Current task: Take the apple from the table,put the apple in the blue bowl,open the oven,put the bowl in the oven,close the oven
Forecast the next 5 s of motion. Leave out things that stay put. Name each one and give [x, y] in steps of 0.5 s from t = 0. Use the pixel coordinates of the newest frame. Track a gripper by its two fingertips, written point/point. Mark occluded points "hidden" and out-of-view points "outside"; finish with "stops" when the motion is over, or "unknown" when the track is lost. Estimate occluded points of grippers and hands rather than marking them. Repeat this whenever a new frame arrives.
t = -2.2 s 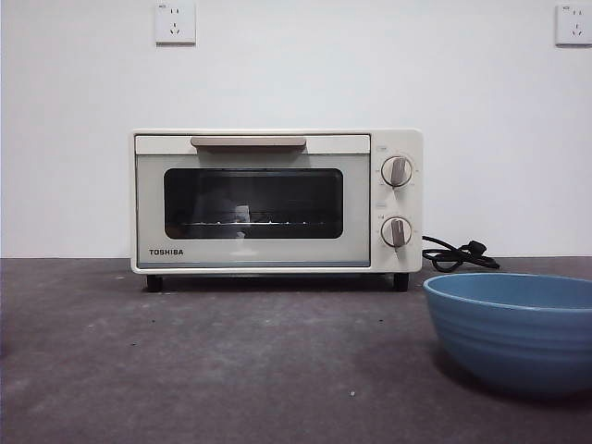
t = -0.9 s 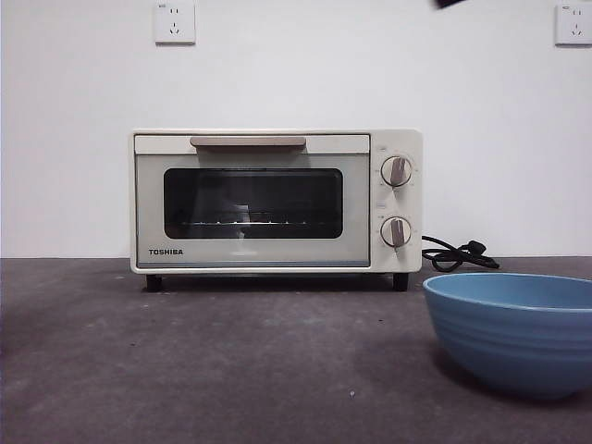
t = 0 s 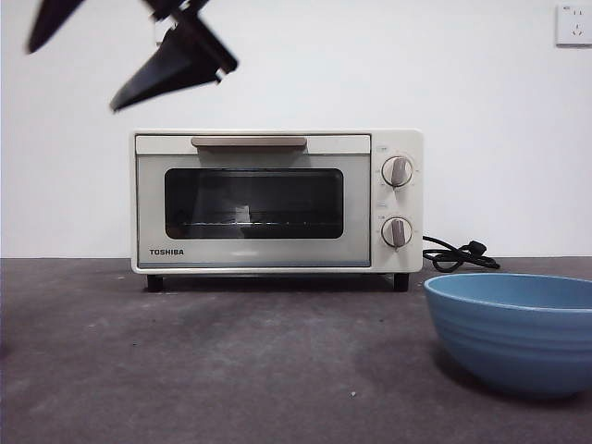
red apple: hidden hidden hidden hidden [20, 260] [199, 89] [448, 48] [524, 172] [525, 247] [524, 291] [529, 303]
right gripper: [30, 51]/[112, 109] [0, 164]/[41, 217] [0, 255]/[0, 295] [0, 272]/[9, 303] [9, 243]/[49, 262] [133, 105]/[232, 107] [377, 54]/[487, 46] [446, 174]/[573, 163] [446, 247]/[575, 238] [445, 291]/[581, 282] [448, 296]/[588, 289]

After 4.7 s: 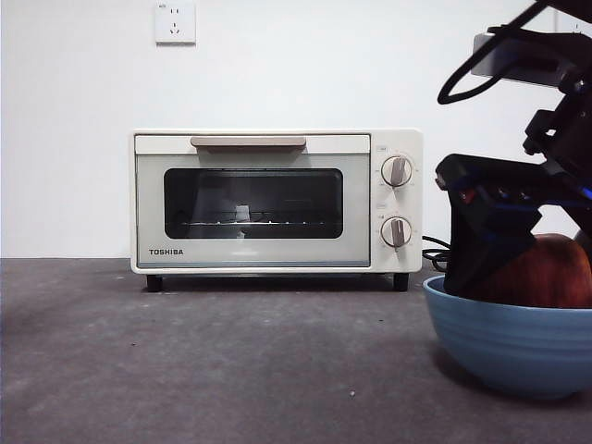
red apple: [525, 291] [531, 310] [527, 320] stops
oven door with window and handle: [253, 201] [253, 201] [253, 201] [253, 201] [253, 201] [252, 201] [249, 202] [237, 247] [235, 269] [234, 276] [234, 276]
left gripper: outside outside [16, 128]/[25, 122] [143, 113]/[150, 109] [237, 110]/[242, 107] [225, 137]/[232, 135] [234, 148]/[240, 145] [187, 267]/[195, 264] [159, 304]/[167, 301] [169, 267]/[178, 263] [221, 211]/[231, 206]
right gripper: [447, 293]/[584, 284] [448, 293]/[589, 287] [426, 84]/[536, 96] outside outside outside outside outside outside outside outside

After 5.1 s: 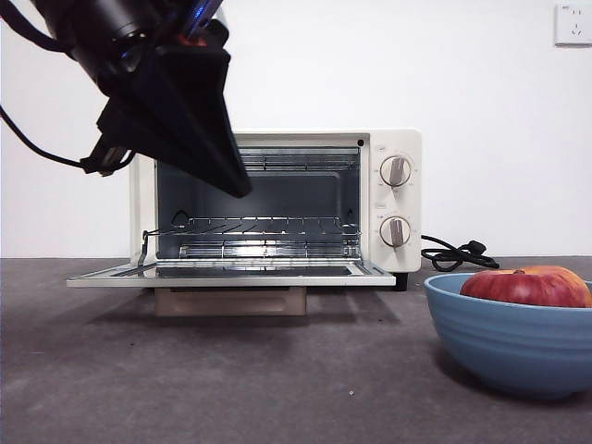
red apple: [527, 320] [527, 320] [530, 319] [525, 298] [442, 218] [319, 168] [282, 182] [298, 186] [307, 190] [302, 193] [302, 193]
blue bowl: [525, 335] [525, 335] [529, 334] [528, 312] [443, 233] [313, 182] [275, 193] [292, 196] [303, 200] [299, 204] [299, 204]
left gripper: [239, 196]/[250, 191] [271, 130]/[283, 125] outside outside outside outside outside outside outside outside outside
right gripper: outside outside [589, 252]/[590, 253] [585, 299]/[587, 302] [517, 218]/[526, 220] [365, 178]/[372, 179] [320, 193]/[327, 195] [333, 194]/[339, 196] [340, 194]/[352, 197] [332, 172]/[357, 179] [333, 120]/[363, 128]

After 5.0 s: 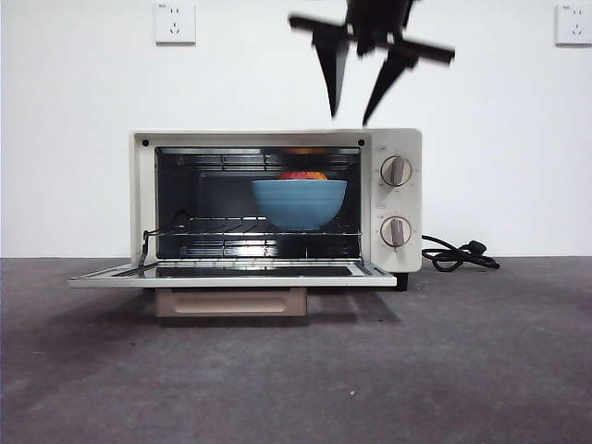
oven door with window and handle: [234, 276] [234, 276] [234, 276] [234, 276] [234, 276] [234, 276] [235, 269] [240, 247] [252, 201] stops
left gripper: outside [90, 56]/[101, 50] [142, 148]/[148, 141] [81, 206]/[89, 200] [19, 246]/[27, 239] [58, 303]/[65, 297] [83, 303]/[89, 297] [103, 275]/[109, 270] [144, 165]/[148, 163] [156, 129]/[160, 125] [153, 12]/[157, 7]

